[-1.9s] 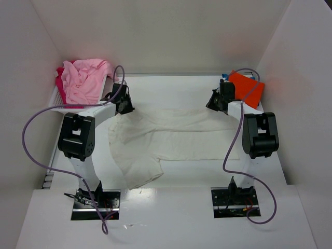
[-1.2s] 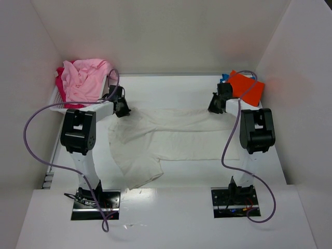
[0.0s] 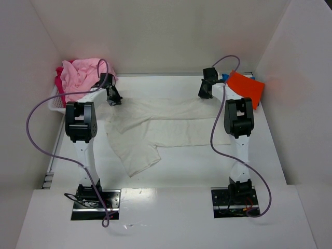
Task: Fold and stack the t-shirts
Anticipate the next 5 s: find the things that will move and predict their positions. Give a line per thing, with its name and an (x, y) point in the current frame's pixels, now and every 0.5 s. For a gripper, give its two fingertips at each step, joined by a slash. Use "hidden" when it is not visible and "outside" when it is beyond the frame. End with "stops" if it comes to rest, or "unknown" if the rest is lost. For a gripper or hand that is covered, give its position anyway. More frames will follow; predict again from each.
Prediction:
robot's left gripper: (120, 103)/(120, 103) (118, 101)/(125, 98) (120, 88)/(132, 86) (119, 127)/(132, 123) (121, 149)/(134, 143) (113, 155)/(126, 144) (113, 166)/(124, 155) (116, 160)/(123, 154) (122, 156)/(122, 156) (122, 150)/(122, 150) (122, 149)/(122, 149)
robot's right gripper: (202, 97)/(202, 97) (201, 94)/(203, 95) (205, 85)/(220, 90) (221, 111)/(235, 120) (223, 120)/(237, 130) (220, 125)/(233, 135) (222, 127)/(235, 138) (227, 127)/(238, 140) (229, 133)/(239, 147) (228, 137)/(237, 149) (230, 142)/(234, 147)

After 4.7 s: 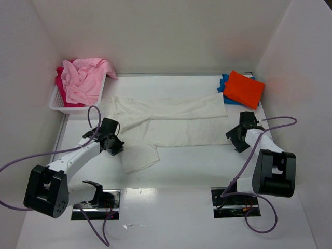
white t-shirt: (163, 126) (163, 126) (163, 124) (165, 118) (166, 113) stops
robot's left gripper: (122, 150)/(122, 150) (122, 149)/(122, 149) (122, 142)/(122, 142) (118, 123)/(118, 123) (113, 111)/(113, 111) (115, 102)/(115, 102) (117, 104)/(117, 104) (109, 104)/(122, 96) (110, 106)/(123, 99) (115, 115)/(126, 109) (113, 118)/(124, 111)
robot's right gripper: (229, 139)/(236, 149) (231, 143)/(233, 145) (232, 139)/(232, 139) (233, 118)/(233, 118) (232, 108)/(232, 108) (229, 101)/(229, 101) (226, 104)/(227, 106) (210, 85)/(221, 93) (164, 104)/(174, 108) (148, 118)/(158, 121) (143, 121)/(151, 124)

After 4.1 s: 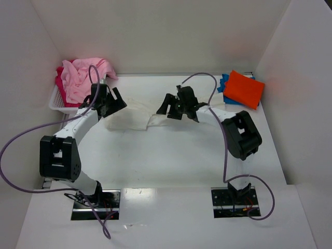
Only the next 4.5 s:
robot's left gripper: (113, 111)/(126, 105) (115, 116)/(127, 109) (111, 118)/(122, 111) (110, 119)/(120, 112) (112, 119)/(122, 112) (115, 121)/(124, 114) (116, 122)/(126, 114) (118, 122)/(127, 113) (115, 121)/(124, 112) (113, 116)/(122, 108)
robot's right gripper: (157, 113)/(167, 116) (146, 118)/(155, 122) (143, 121)/(148, 123) (144, 120)/(144, 120) (141, 112)/(141, 112) (142, 102)/(143, 103) (142, 100)/(142, 101) (142, 95)/(144, 97) (146, 94)/(151, 97) (137, 112)/(137, 112)

